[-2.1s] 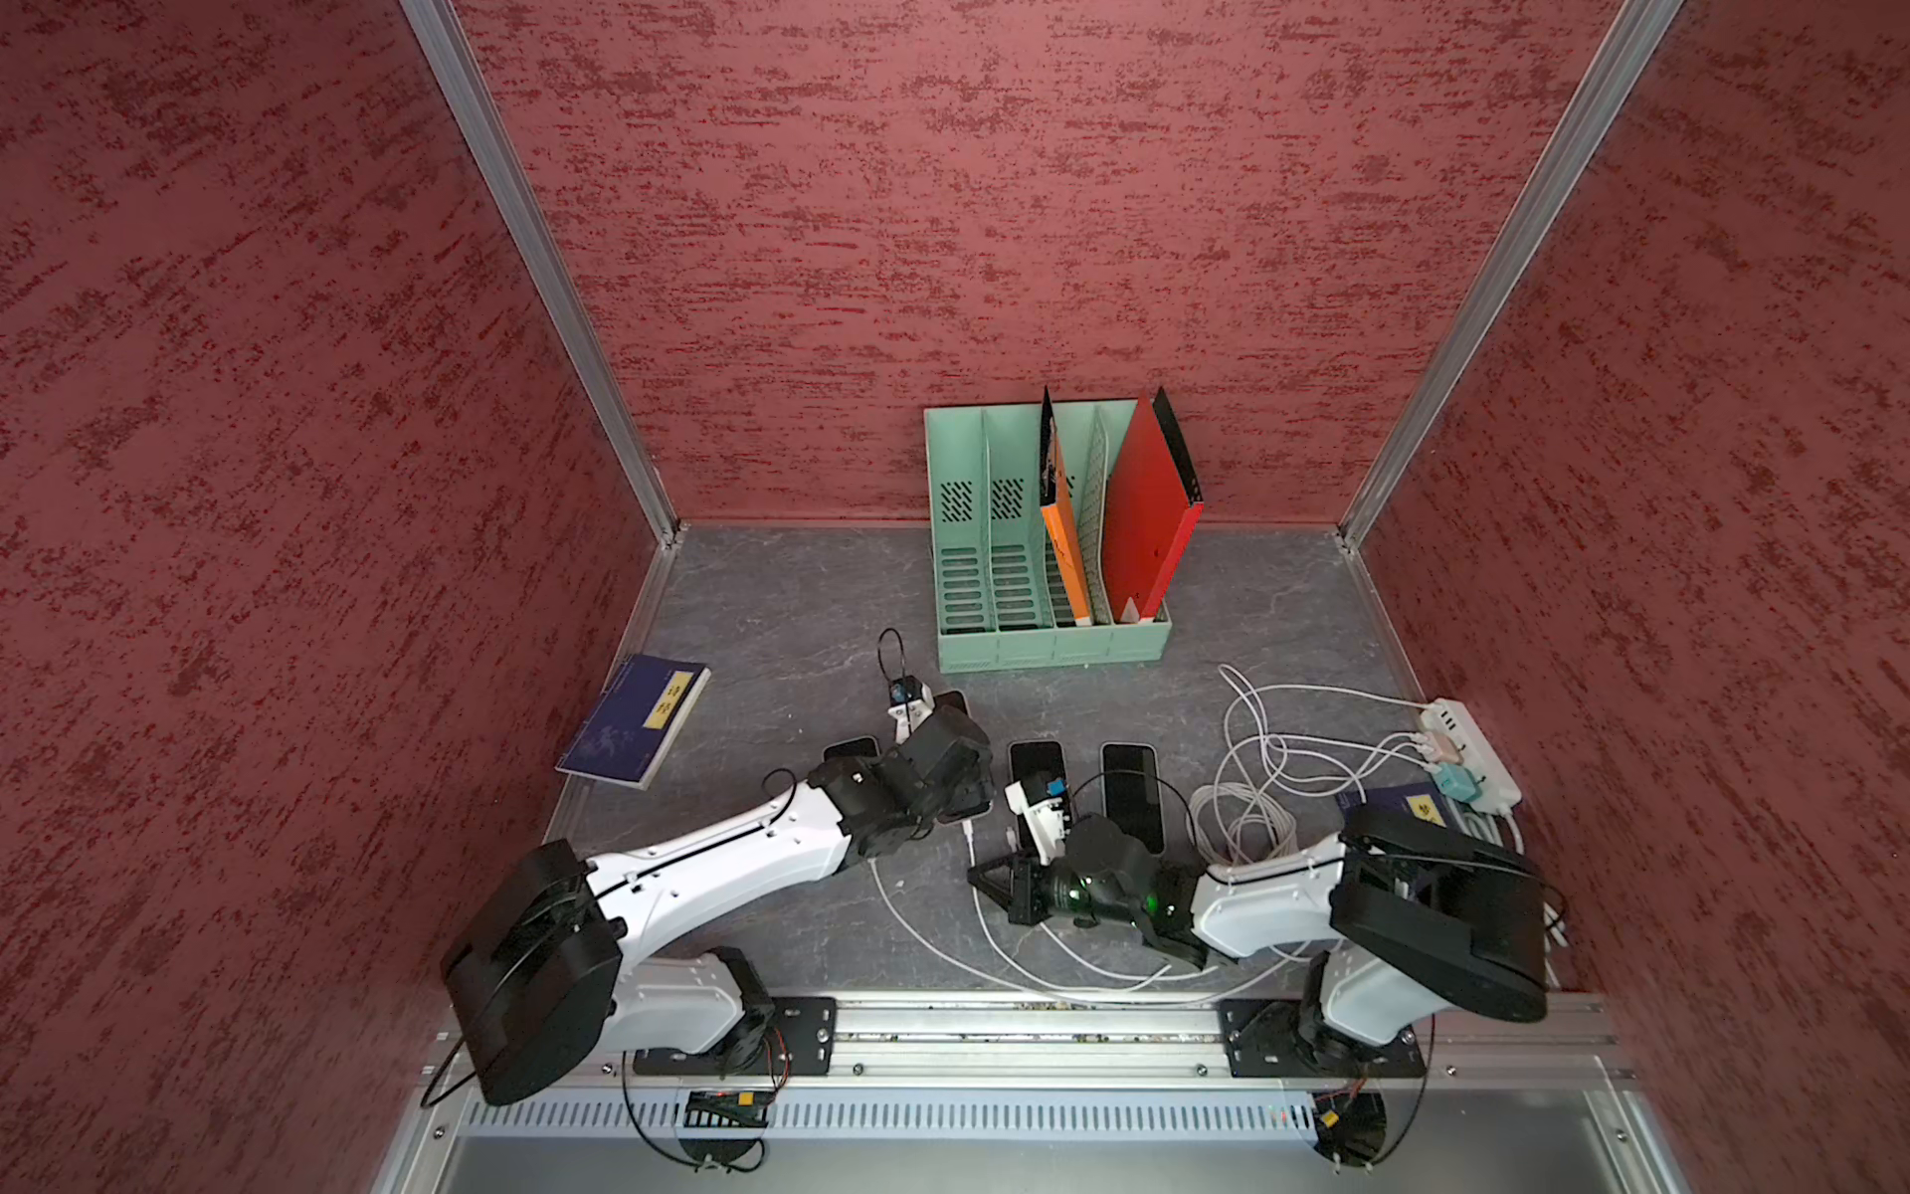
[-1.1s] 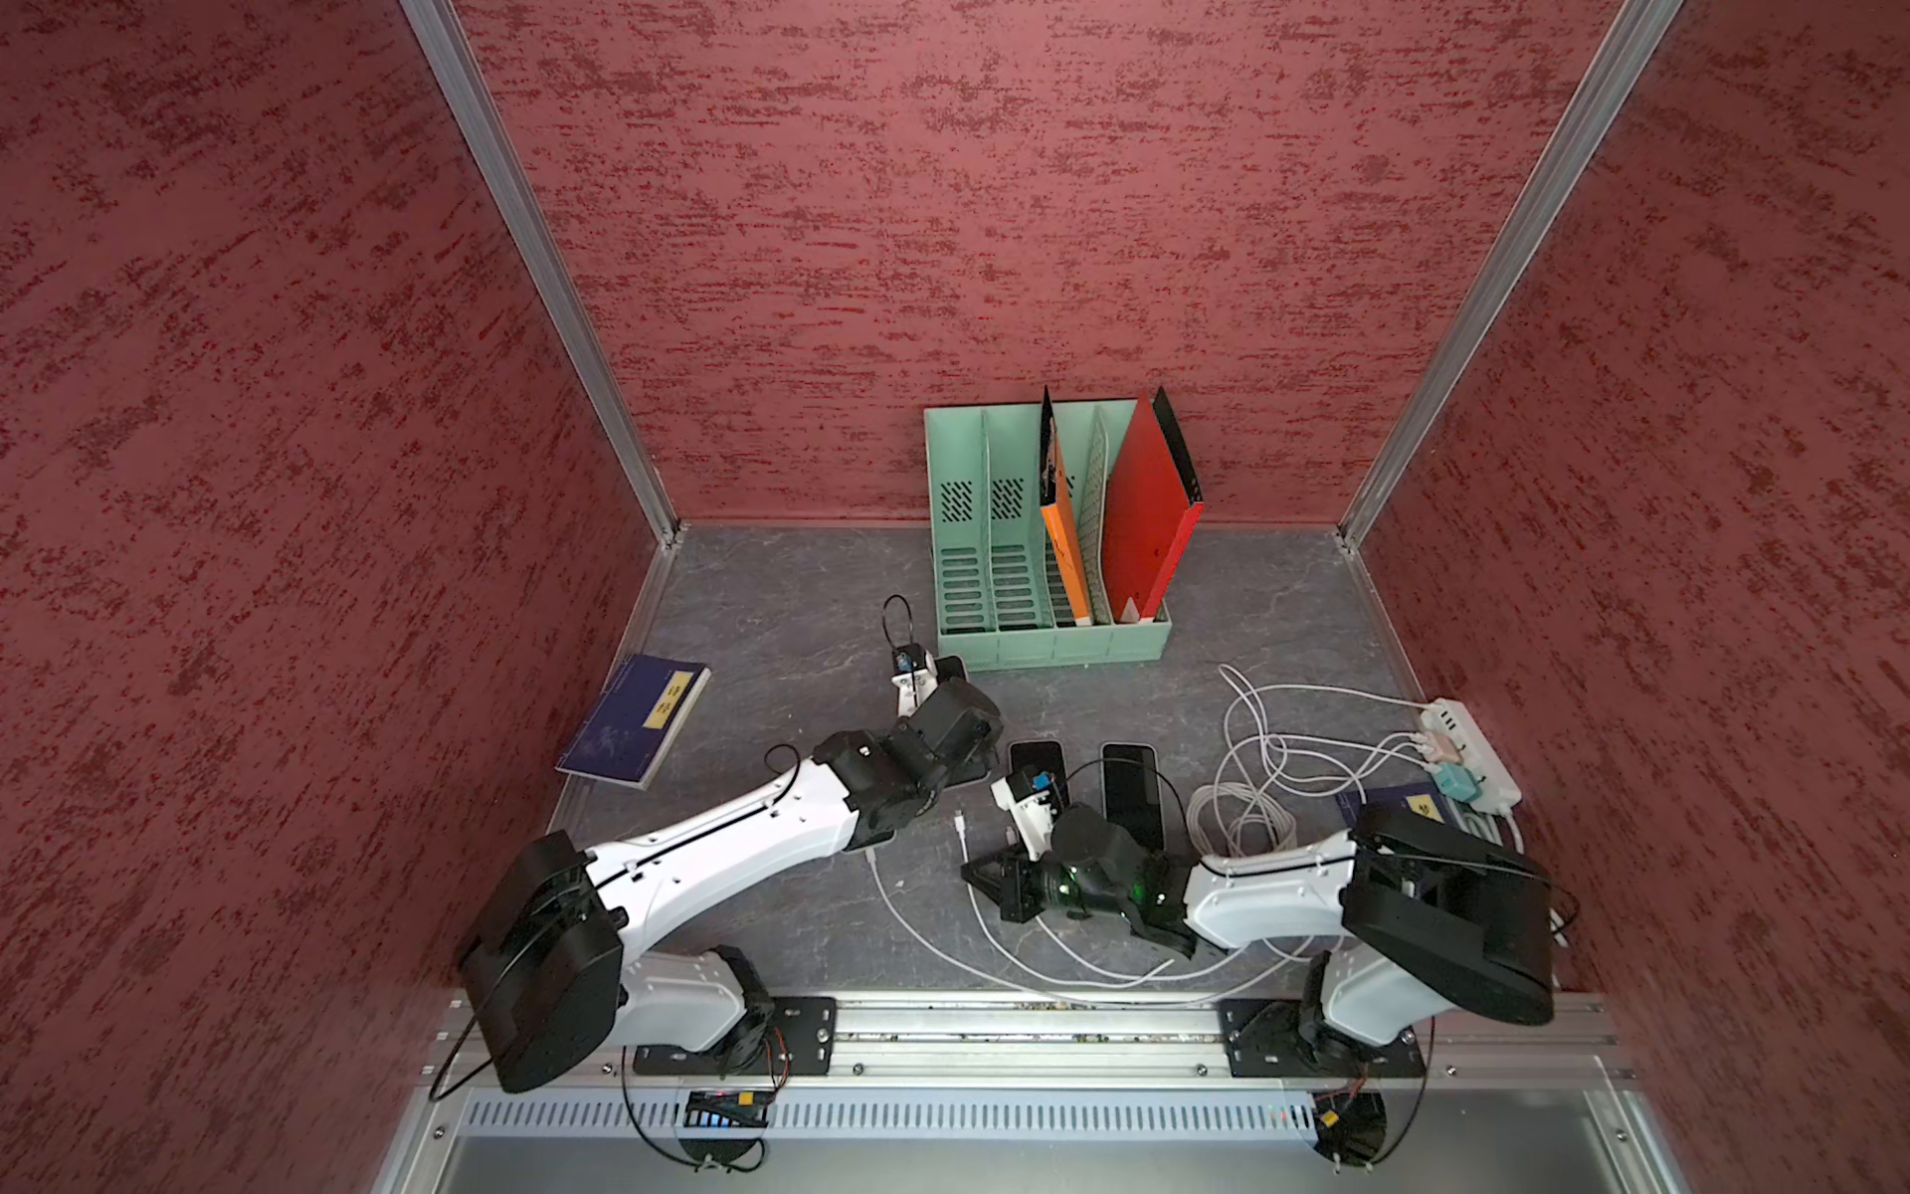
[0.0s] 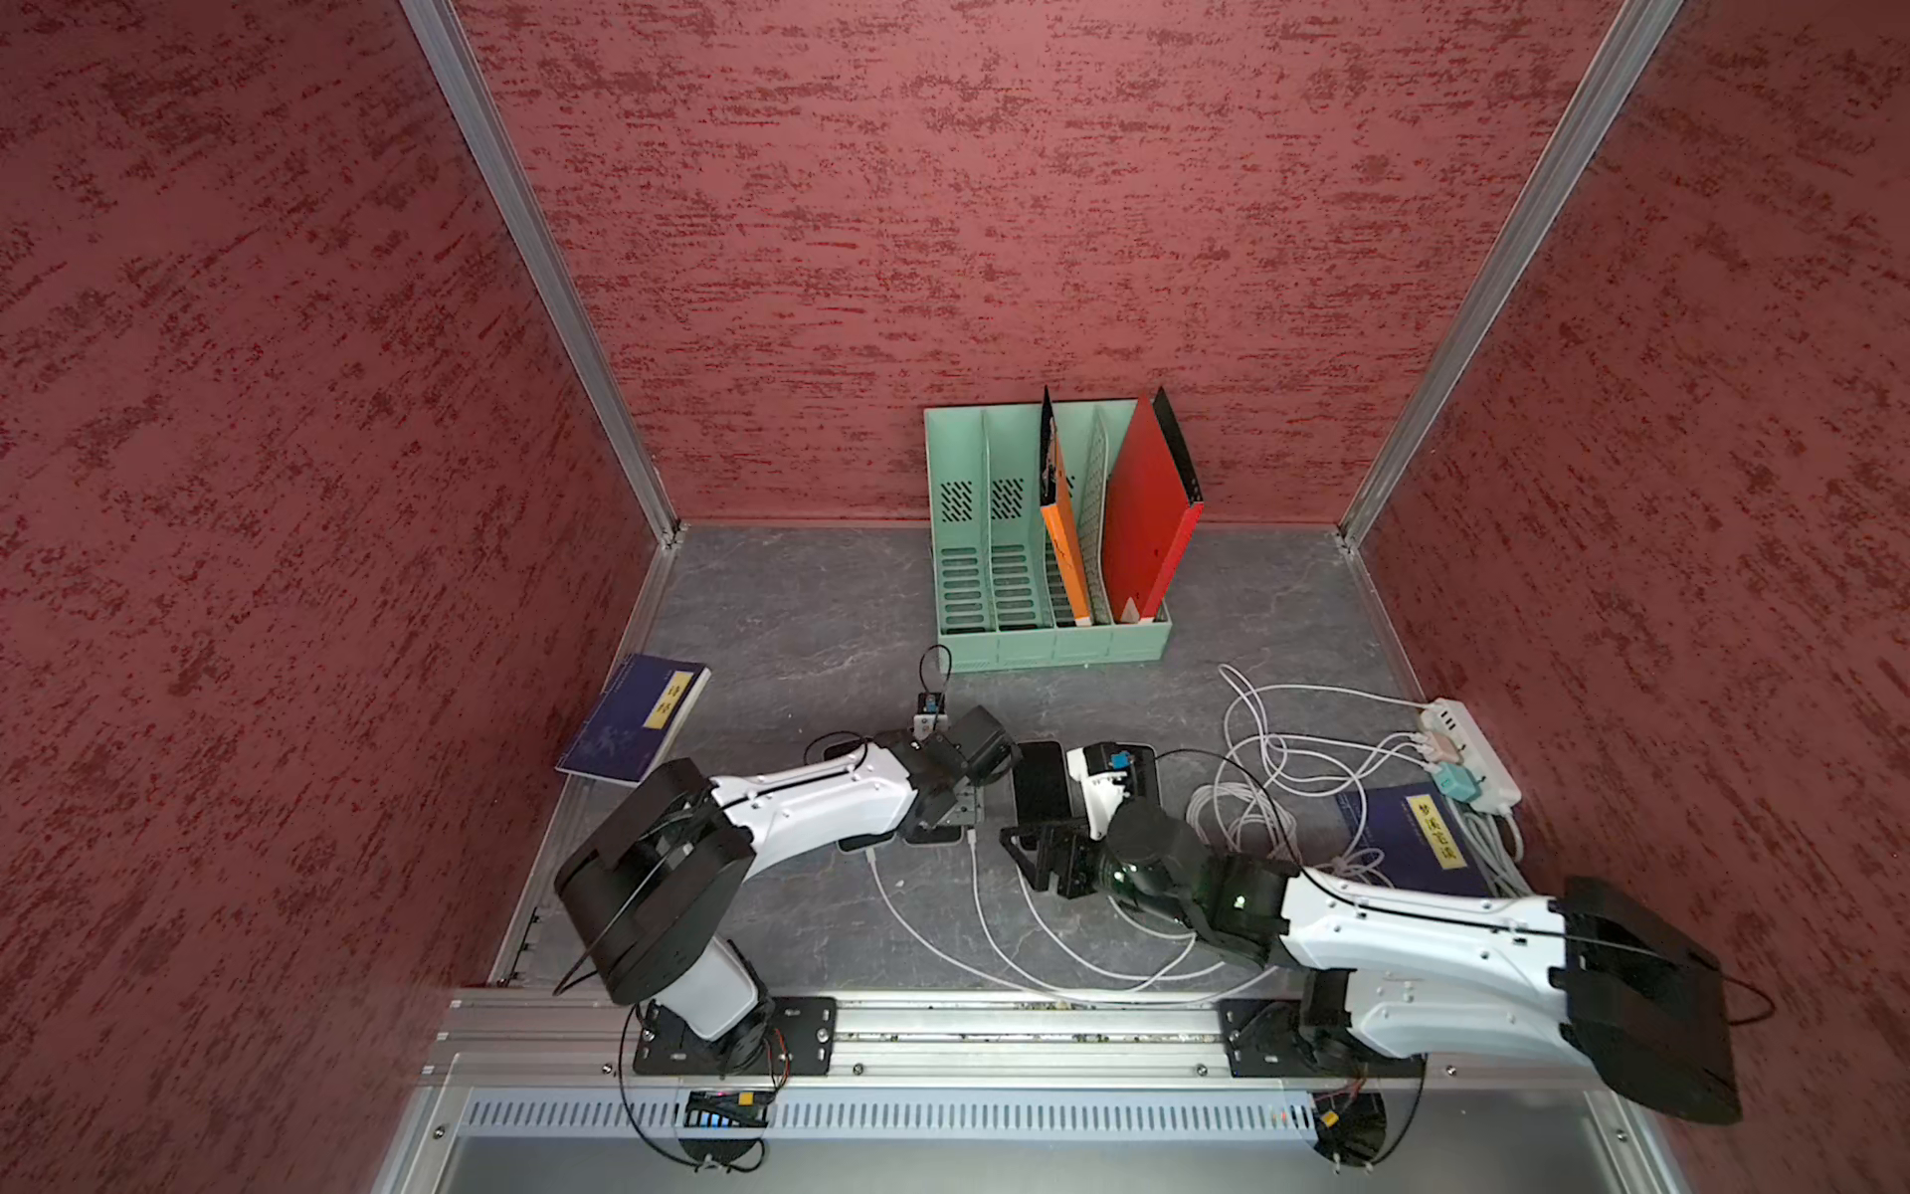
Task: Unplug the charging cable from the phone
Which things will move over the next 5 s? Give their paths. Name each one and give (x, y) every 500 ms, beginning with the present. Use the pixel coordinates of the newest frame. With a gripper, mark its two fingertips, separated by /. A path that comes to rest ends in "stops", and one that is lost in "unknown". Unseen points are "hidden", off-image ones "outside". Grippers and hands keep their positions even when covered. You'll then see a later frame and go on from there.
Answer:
robot's left gripper: (904, 795)/(962, 795) (917, 806)/(975, 807) (912, 810)/(985, 807) (818, 756)/(894, 731) (822, 802)/(894, 778) (824, 820)/(896, 801) (834, 819)/(896, 802) (838, 817)/(893, 802) (837, 810)/(893, 793) (835, 800)/(892, 782) (835, 795)/(891, 776)
robot's right gripper: (1002, 835)/(1048, 828) (1035, 814)/(1086, 813) (1036, 813)/(1093, 810) (1027, 773)/(1101, 772) (1023, 780)/(1091, 777) (1017, 793)/(1083, 789) (1016, 795)/(1080, 791) (1013, 796)/(1077, 793) (1004, 803)/(1066, 799) (959, 830)/(1018, 818) (916, 855)/(972, 825)

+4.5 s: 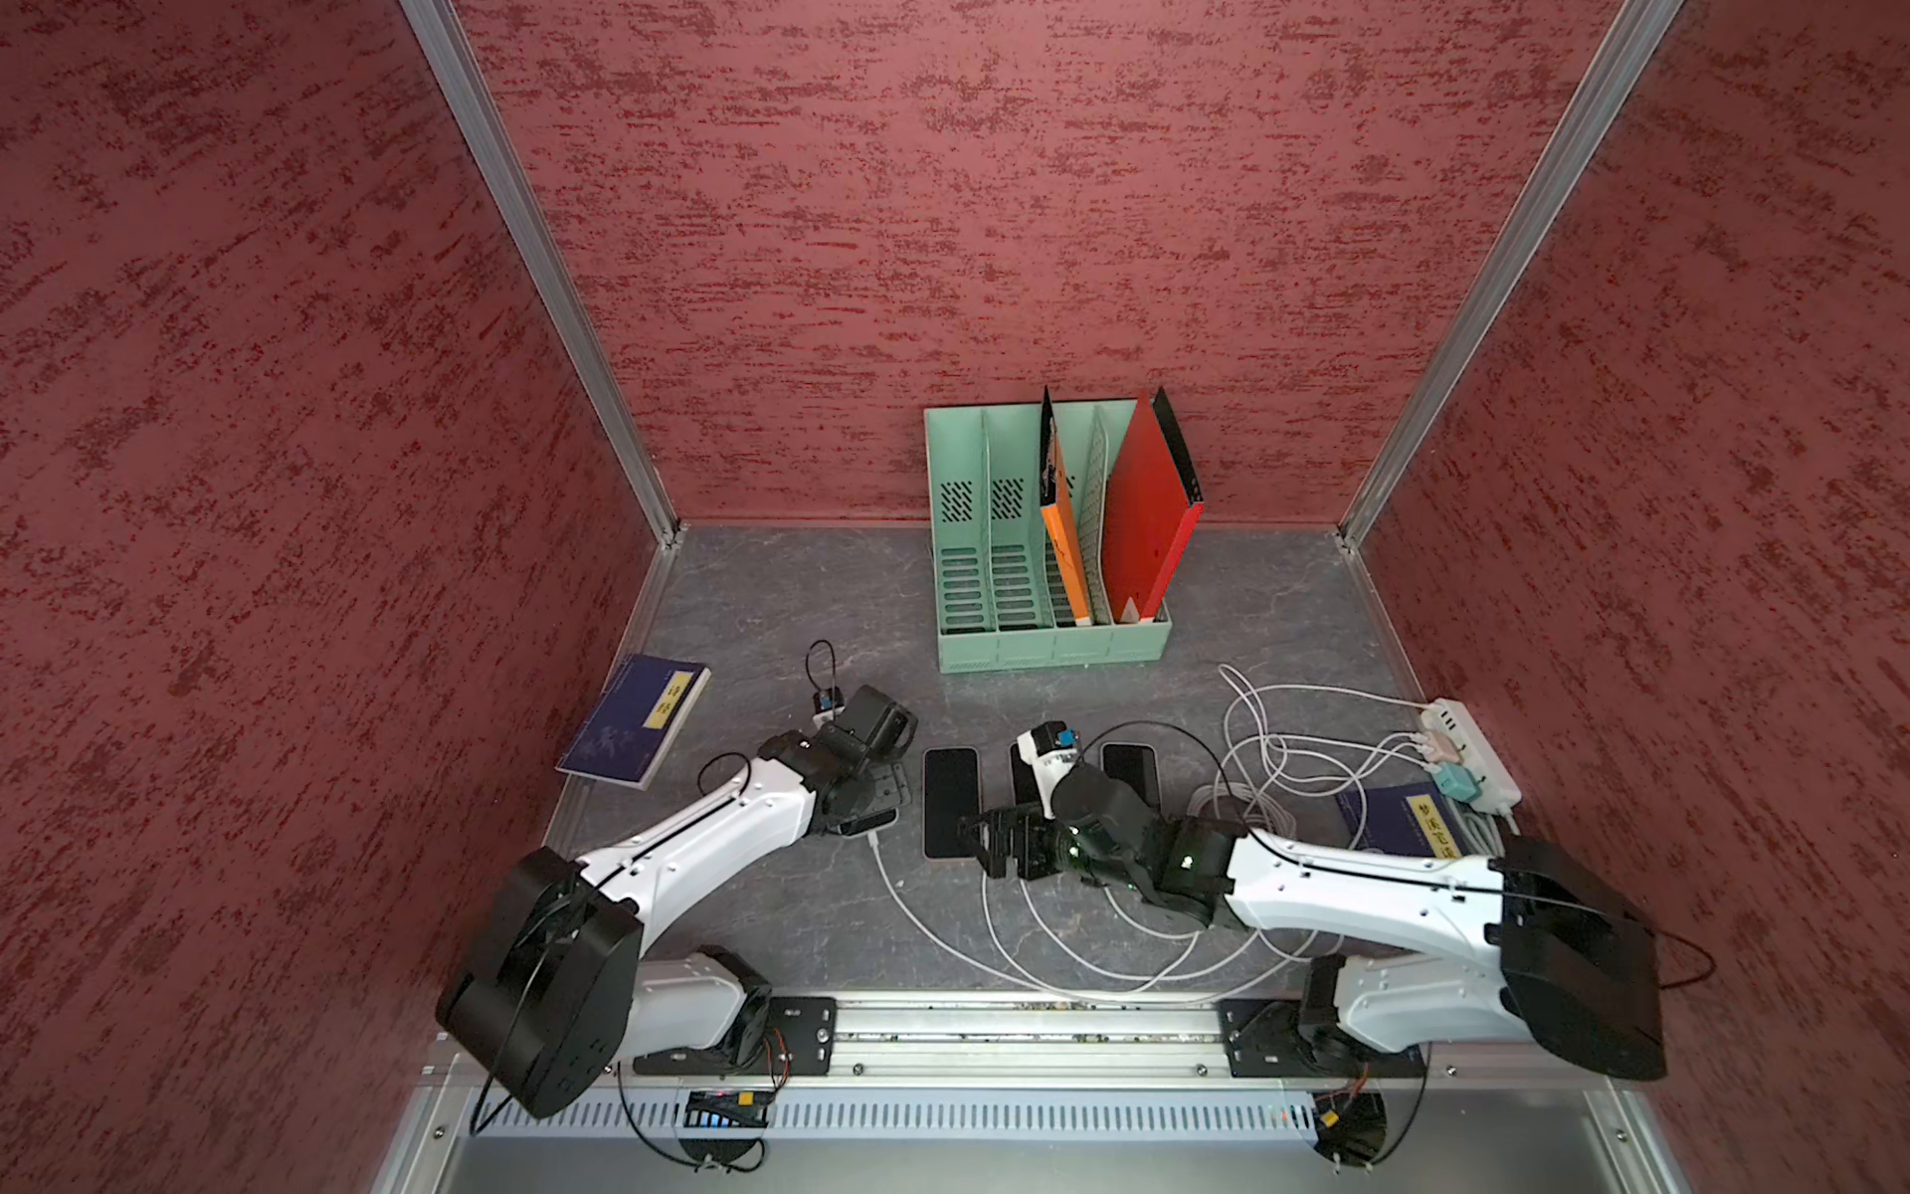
black phone B: (859, 779) (863, 767) (863, 752) (863, 746) (863, 746) (863, 746) (863, 746) (863, 746) (860, 744) (859, 743) (856, 728)
robot's left gripper: (835, 800)/(892, 782) (835, 795)/(891, 776) (837, 783)/(892, 762) (838, 780)/(893, 759) (838, 778)/(893, 757) (843, 777)/(897, 757) (844, 779)/(897, 758) (844, 779)/(897, 759) (841, 775)/(894, 756) (842, 774)/(895, 755) (838, 760)/(891, 740)
robot's right gripper: (959, 830)/(1018, 818) (916, 855)/(972, 825) (888, 877)/(926, 850) (878, 872)/(904, 853) (877, 867)/(896, 854) (882, 866)/(896, 856) stops

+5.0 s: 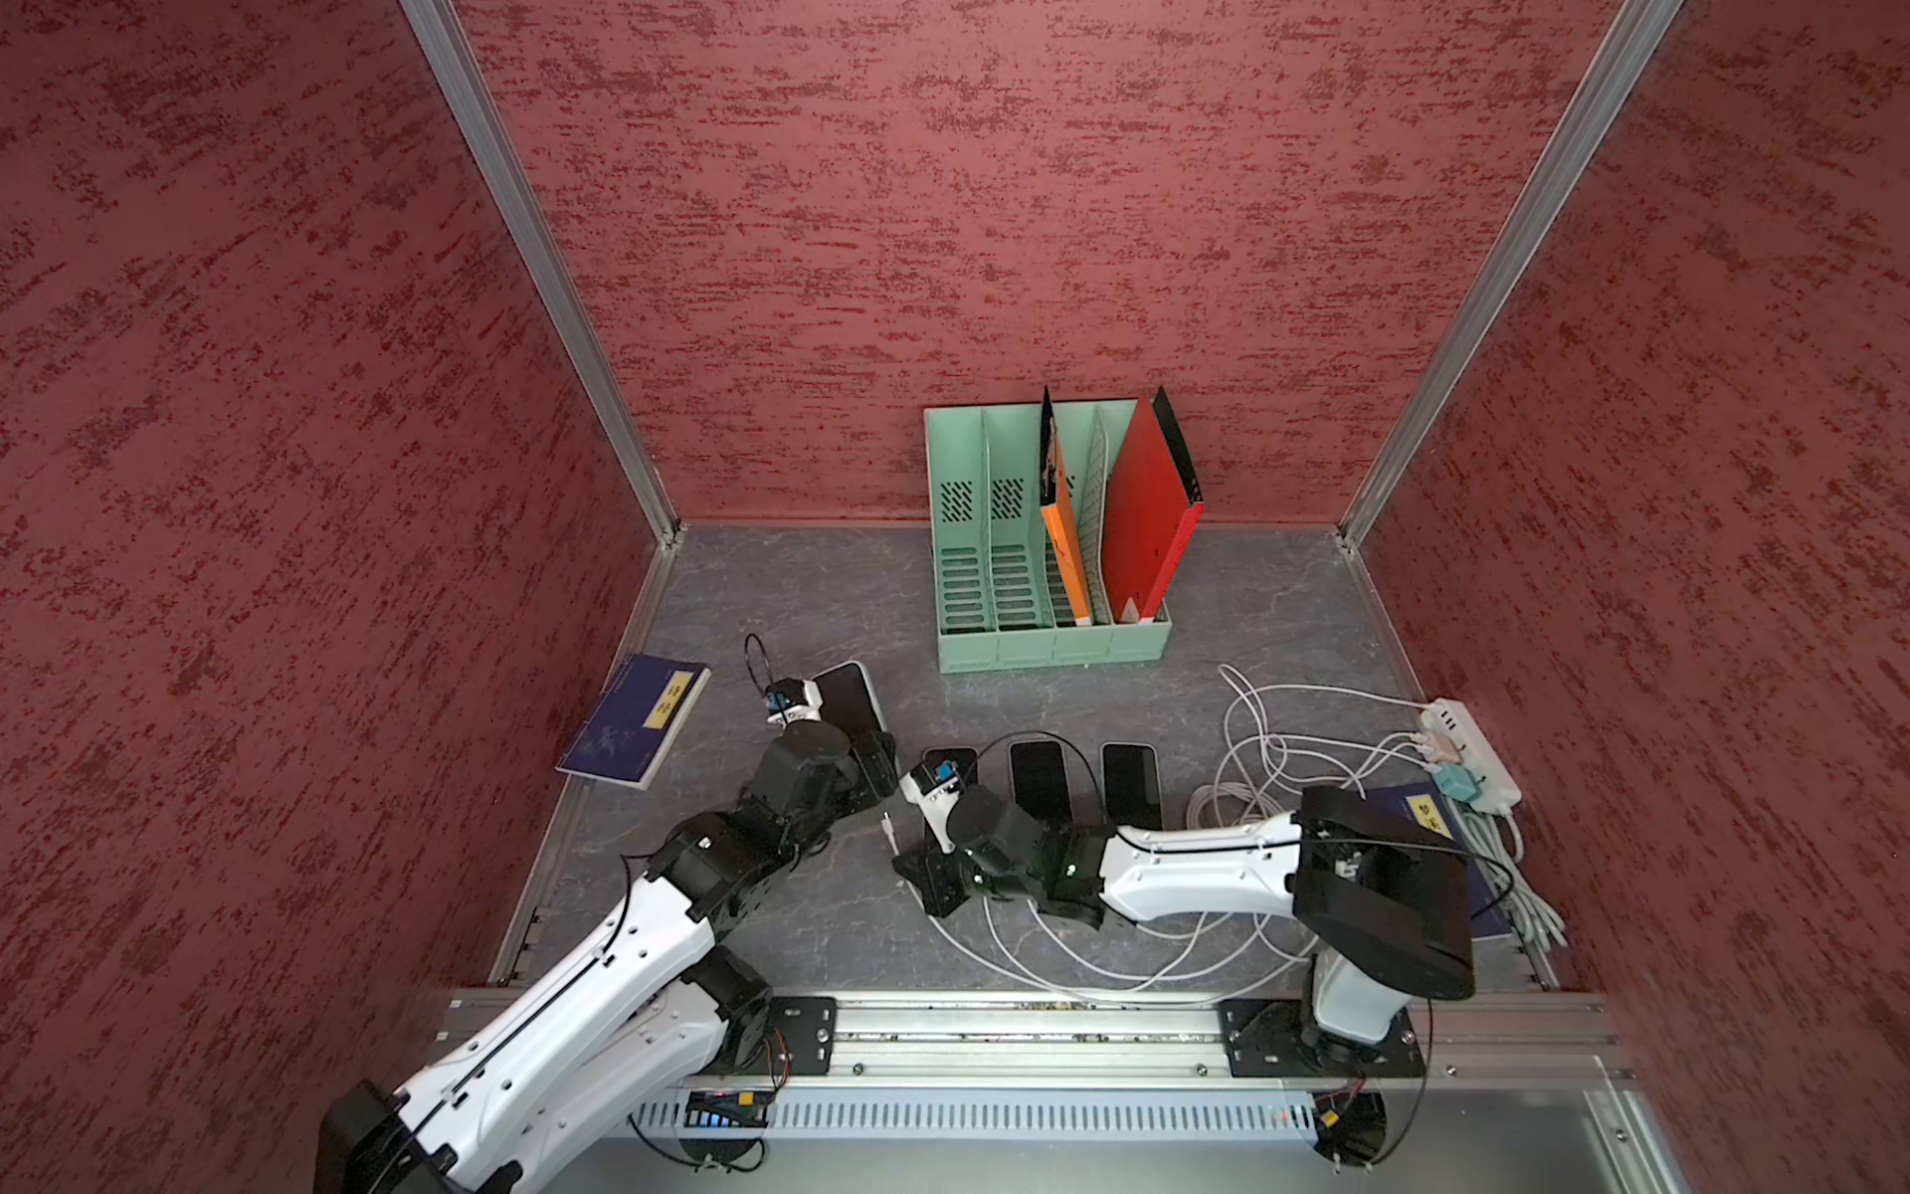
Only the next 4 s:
black phone B: (856, 728) (854, 722) (851, 800) stops
robot's left gripper: (838, 760)/(891, 740) (836, 754)/(890, 734) (822, 821)/(880, 805) (831, 833)/(891, 821) (822, 770)/(899, 751) (661, 683)/(735, 647) (735, 680)/(807, 669) stops
robot's right gripper: (895, 864)/(898, 862) (889, 880)/(919, 859) (955, 809)/(1006, 794) (1023, 772)/(1085, 774) (1128, 720)/(1200, 739) (1245, 680)/(1323, 709) (1239, 685)/(1313, 699) (1228, 667)/(1299, 676) (1226, 667)/(1297, 674)

